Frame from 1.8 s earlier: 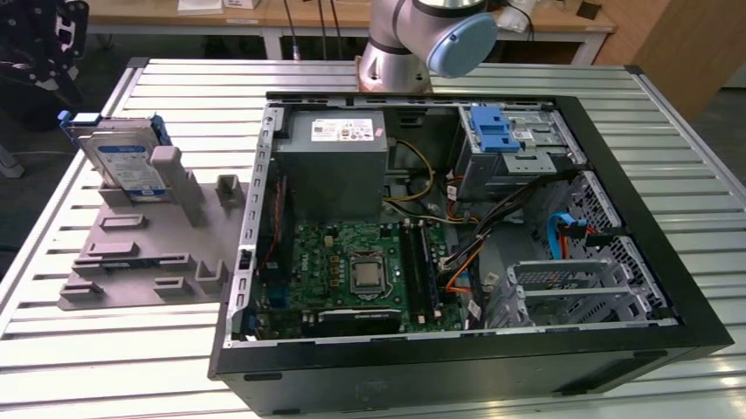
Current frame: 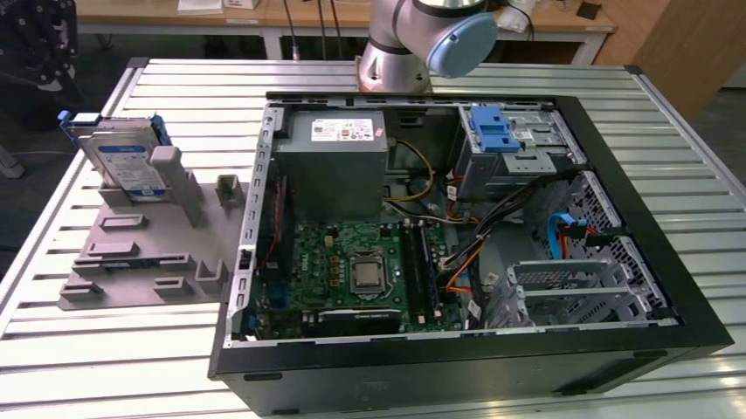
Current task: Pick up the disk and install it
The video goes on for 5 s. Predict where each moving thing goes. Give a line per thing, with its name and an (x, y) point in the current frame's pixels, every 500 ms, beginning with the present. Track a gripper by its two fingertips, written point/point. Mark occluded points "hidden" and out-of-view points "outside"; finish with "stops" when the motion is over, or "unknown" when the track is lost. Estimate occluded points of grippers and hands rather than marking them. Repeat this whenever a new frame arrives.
gripper: (76, 101)/(76, 102) (76, 101)/(76, 102) (78, 99)/(73, 105) (82, 95)/(69, 112) (84, 93)/(65, 119) (89, 94)/(70, 121) (91, 97)/(73, 123) stops

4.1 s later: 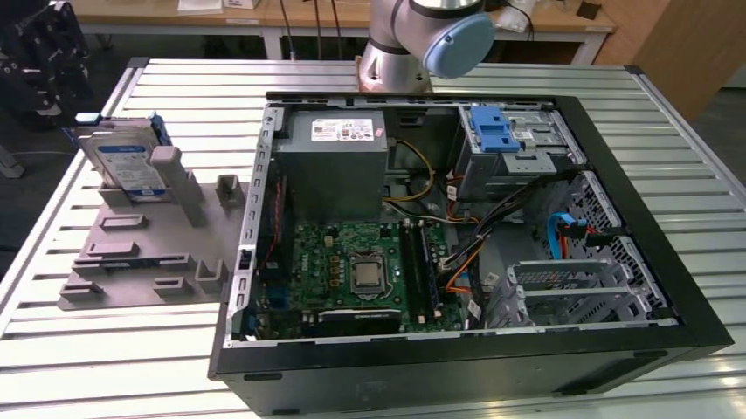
gripper: (90, 99)/(72, 125) (90, 99)/(73, 125) (91, 101)/(74, 127) (92, 103)/(77, 129) (92, 105)/(77, 131) (95, 107)/(79, 132) (97, 110)/(81, 136) (98, 113)/(83, 139) (98, 116)/(85, 138) (99, 118)/(86, 139) (101, 121)/(89, 143)

